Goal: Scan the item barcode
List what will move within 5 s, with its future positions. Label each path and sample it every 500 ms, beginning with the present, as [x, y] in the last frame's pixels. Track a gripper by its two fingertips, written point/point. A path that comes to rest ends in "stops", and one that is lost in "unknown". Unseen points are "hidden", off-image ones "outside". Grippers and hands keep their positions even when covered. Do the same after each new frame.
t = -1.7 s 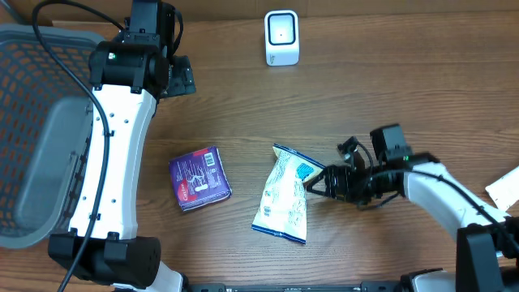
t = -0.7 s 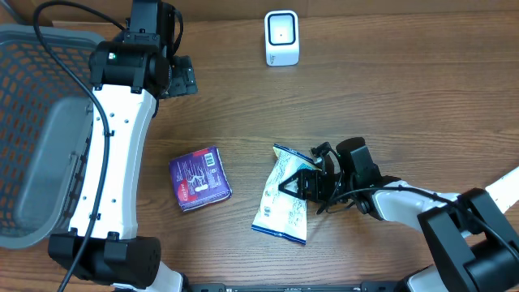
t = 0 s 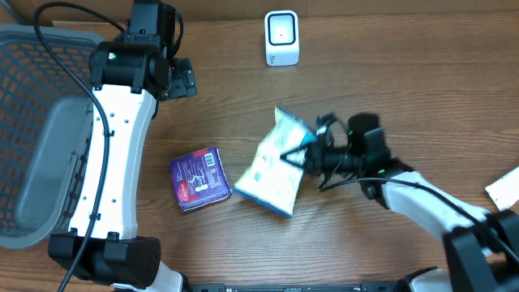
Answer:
cream snack bag with blue edges: [275, 163] [296, 128] [293, 89] [286, 50] [285, 17] [366, 68] [447, 119] [500, 156] [479, 155] stops
robot's left gripper: [132, 91]/[180, 83] [132, 91]/[180, 83] [132, 91]/[180, 84] [133, 91]/[180, 84] [133, 91]/[180, 84] [133, 91]/[180, 84] [133, 91]/[180, 84] [133, 91]/[180, 84] [134, 77]/[181, 68] [121, 85]/[168, 74] [106, 93]/[153, 80]
robot's right gripper: [282, 153]/[282, 153] [304, 120]/[304, 120] [340, 41]/[340, 41] [314, 1]/[315, 1] [282, 22]/[283, 22] [298, 14]/[298, 13] [432, 84]/[432, 84] [500, 131]/outside [402, 80]/[433, 100] [285, 168]/[307, 179] [240, 187]/[266, 194]

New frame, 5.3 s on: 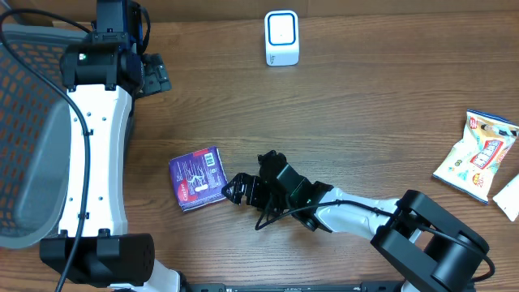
purple and pink packet: [200, 178] [200, 178] [200, 178] [216, 180] [280, 173] [282, 164] [284, 146] [295, 83] [327, 9] [319, 11] [310, 17]
robot's right gripper: [225, 190]/[252, 200] [220, 179]/[239, 191] [218, 182]/[232, 191] [235, 188]/[235, 189] [308, 170]/[308, 170] [313, 171]/[313, 171] [307, 153]/[307, 153] [314, 60]/[314, 60] [333, 18]/[333, 18] [317, 20]/[317, 20] [305, 29]/[305, 29]

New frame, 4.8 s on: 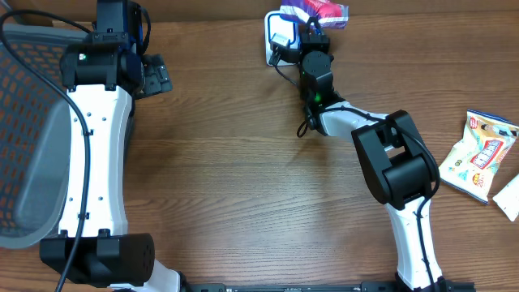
purple and pink packet: [315, 13] [302, 23] [303, 24] [393, 2] hidden hidden [514, 130] stops
robot's left gripper: [107, 94]/[154, 81] [107, 94]/[153, 81] [107, 94]/[154, 81] [107, 94]/[154, 81] [107, 94]/[154, 81] [105, 80]/[151, 65] outside [10, 30]/[87, 17] [20, 154]/[100, 136] [33, 230]/[110, 211] [0, 244]/[81, 216]
robot's right gripper: [313, 21]/[313, 21] [290, 45]/[290, 45] [291, 44]/[291, 44] outside outside outside outside [477, 54]/outside [462, 94]/outside [442, 165]/outside [431, 223]/[508, 197]

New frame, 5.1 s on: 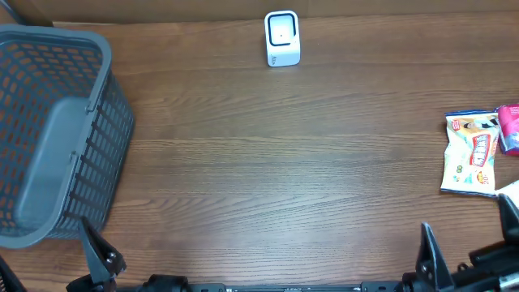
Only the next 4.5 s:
robot's left gripper: outside/[74, 216] outside/[73, 210] [10, 234]/[85, 201] [38, 215]/[113, 195] [112, 186]/[174, 193] [142, 163]/[189, 164] [135, 174]/[180, 170] stops
robot's right gripper: [426, 218]/[500, 192] [401, 171]/[461, 153] [390, 158]/[435, 153] [382, 164]/[423, 163] [383, 164]/[423, 163] [383, 164]/[423, 163] [383, 164]/[423, 163] [383, 164]/[423, 163] [398, 161]/[440, 164] [403, 160]/[445, 165]

